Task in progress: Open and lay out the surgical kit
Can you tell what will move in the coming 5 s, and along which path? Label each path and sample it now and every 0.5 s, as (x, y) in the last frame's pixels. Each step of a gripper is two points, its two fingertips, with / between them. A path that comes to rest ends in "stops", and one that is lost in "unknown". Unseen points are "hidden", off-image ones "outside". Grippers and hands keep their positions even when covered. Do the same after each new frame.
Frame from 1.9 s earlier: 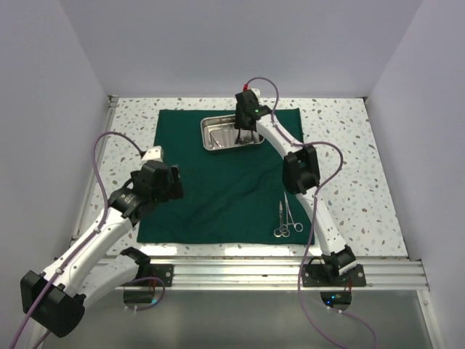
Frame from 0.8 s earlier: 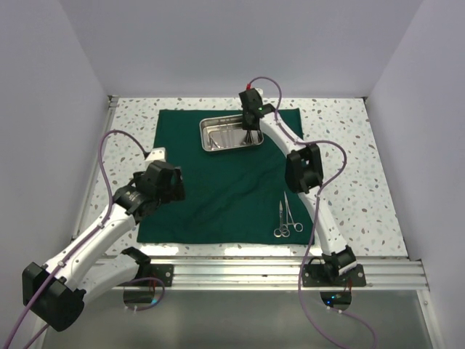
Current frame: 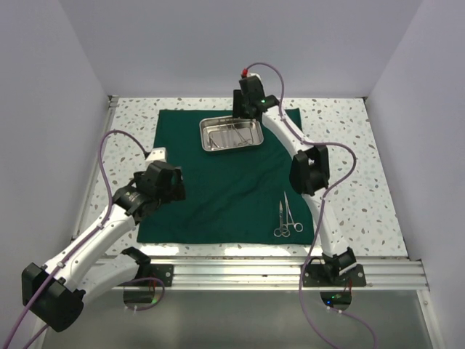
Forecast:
ring-handled steel forceps: (240, 135) (240, 136) (241, 137) (241, 137) (244, 136) (245, 137) (246, 133) (248, 122) (251, 122) (261, 156) (273, 211)
robot's left gripper: (155, 193)/(180, 190) (156, 193)/(182, 191) (156, 193)/(181, 191) (157, 194)/(182, 192) (158, 195)/(183, 193) (158, 196)/(184, 194) (160, 196)/(185, 195) stops
robot's right gripper: (234, 114)/(246, 115) (231, 129)/(242, 128) (230, 128)/(239, 126) (246, 122)/(253, 121) (247, 123)/(252, 123) (248, 125)/(248, 125) (251, 124)/(251, 124) (253, 103)/(253, 103) (255, 107)/(256, 107) (267, 120)/(267, 120) (280, 198)/(281, 198)

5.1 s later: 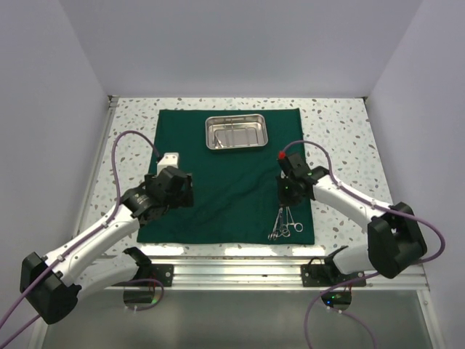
steel scalpel handle: (232, 132) (232, 132) (232, 132) (232, 132) (232, 132) hidden hidden hidden (229, 132) (229, 131) (225, 144)
robot's left gripper: (163, 196)/(188, 196) (164, 196)/(190, 196) (186, 151)/(212, 155) (231, 115)/(253, 119) (229, 117)/(249, 119) (230, 124)/(249, 124) (229, 122)/(242, 121) (225, 125)/(230, 125) (227, 125)/(227, 125) (229, 124)/(229, 124) (226, 102)/(226, 102)
robot's right gripper: (279, 205)/(279, 205) (276, 201)/(276, 201) (269, 189)/(293, 184) (278, 188)/(304, 185) (279, 192)/(306, 189) (278, 190)/(304, 187) (276, 190)/(302, 187) (276, 190)/(301, 186) (276, 190)/(301, 186) (276, 186)/(301, 182) (275, 180)/(300, 176)

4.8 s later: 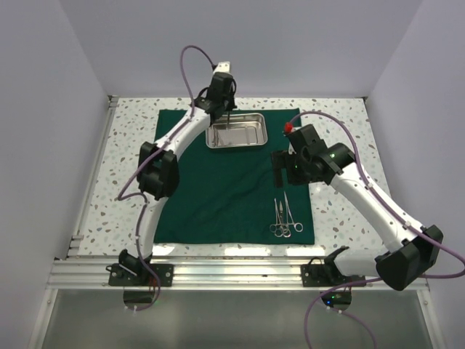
steel instrument tray: (236, 131) (236, 131) (236, 131) (236, 131) (236, 130) (236, 130) (236, 130) (240, 129) (241, 130) (231, 133) (225, 135)
steel scalpel handle: (228, 119) (220, 194) (229, 216) (233, 222) stops
steel tweezers: (217, 136) (217, 136) (217, 136) (217, 136) hidden hidden hidden (218, 133) (220, 133) (211, 138) (206, 142)
steel tweezers: (214, 135) (214, 135) (214, 135) (214, 135) hidden hidden hidden (217, 133) (218, 133) (210, 138) (204, 141)
robot's left gripper: (230, 102)/(230, 102) (224, 167)/(224, 167) (230, 198)/(230, 198) (233, 184)/(254, 184) (232, 114)/(249, 115) (236, 129)/(247, 130) (241, 130)/(253, 131) (256, 127)/(267, 128) (257, 130)/(260, 131) (239, 128)/(248, 131) (213, 114)/(224, 115)
robot's right gripper: (275, 184)/(300, 180) (268, 174)/(292, 170) (265, 173)/(288, 170) (272, 176)/(296, 172) (277, 181)/(302, 179) (281, 187)/(306, 186) (279, 187)/(304, 185) (282, 189)/(307, 186) (279, 179)/(304, 175) (276, 177)/(300, 173) (274, 179)/(298, 175)

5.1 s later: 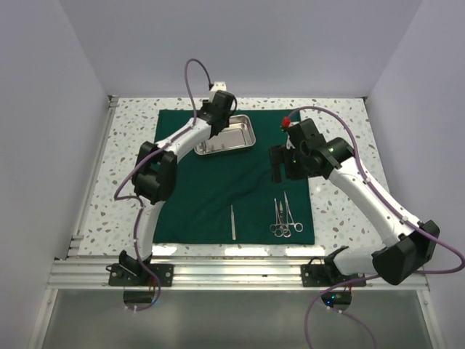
steel tweezers: (206, 142) (206, 142) (208, 142) (211, 135) (200, 134) (182, 174) (175, 216) (178, 221) stops
robot's left gripper: (210, 121)/(220, 120) (203, 143)/(213, 143) (208, 141)/(210, 140) (210, 129)/(210, 129) (211, 110)/(211, 110) (175, 174)/(175, 174) (178, 212)/(181, 211) (175, 158)/(199, 156) (191, 119)/(210, 118) (199, 124)/(216, 123) (194, 131)/(210, 130)
robot's right gripper: (273, 179)/(297, 175) (276, 181)/(300, 177) (277, 181)/(301, 178) (276, 181)/(300, 177) (274, 180)/(297, 176) (266, 175)/(288, 171) (265, 174)/(287, 171) (270, 174)/(292, 169) (272, 178)/(295, 174) (279, 182)/(302, 177) (278, 183)/(301, 178)

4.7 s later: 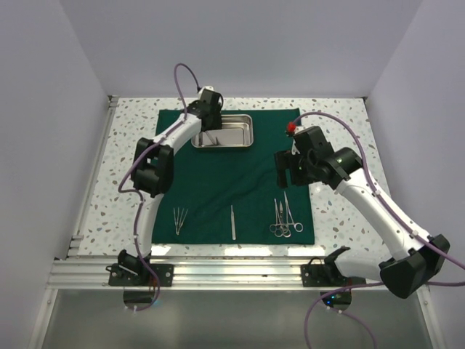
steel tweezers: (209, 137) (205, 137) (203, 137) (201, 137) (200, 136) (198, 135) stops
robot's left gripper: (198, 127)/(214, 126) (192, 132)/(206, 131) (195, 132)/(204, 130) (198, 130)/(202, 130) (200, 128)/(201, 128) (201, 124)/(202, 124) (184, 119)/(184, 119) (178, 151)/(194, 151) (198, 124)/(210, 123) (200, 119)/(211, 118) (198, 125)/(204, 125)
robot's right gripper: (278, 182)/(301, 178) (277, 183)/(300, 179) (277, 184)/(300, 180) (277, 186)/(299, 181) (277, 186)/(299, 181) (275, 185)/(297, 180) (265, 168)/(287, 163) (258, 167)/(280, 164) (280, 180)/(303, 177) (280, 185)/(304, 182) (279, 186)/(302, 183)

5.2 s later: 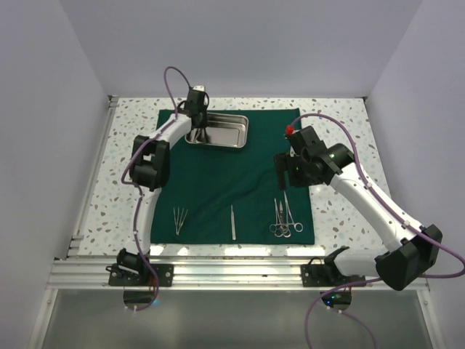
steel tweezers: (198, 133) (200, 132) (199, 124) (190, 156) (178, 204) (177, 218) (175, 222) stops
robot's left gripper: (201, 124)/(204, 124) (204, 123)/(204, 123) (204, 110)/(204, 110) (184, 127)/(184, 127) (177, 199)/(177, 199) (183, 209)/(186, 209) (178, 180)/(203, 177) (189, 128)/(212, 125) (196, 107)/(215, 103) (196, 113)/(211, 109) (186, 92)/(202, 88)
robot's right gripper: (279, 186)/(302, 183) (279, 187)/(302, 184) (279, 187)/(302, 183) (265, 169)/(288, 166) (249, 156)/(270, 153) (254, 158)/(275, 155) (219, 111)/(239, 110) (226, 141)/(244, 141) (241, 124)/(259, 126) (245, 131)/(263, 132) (243, 140)/(260, 141)

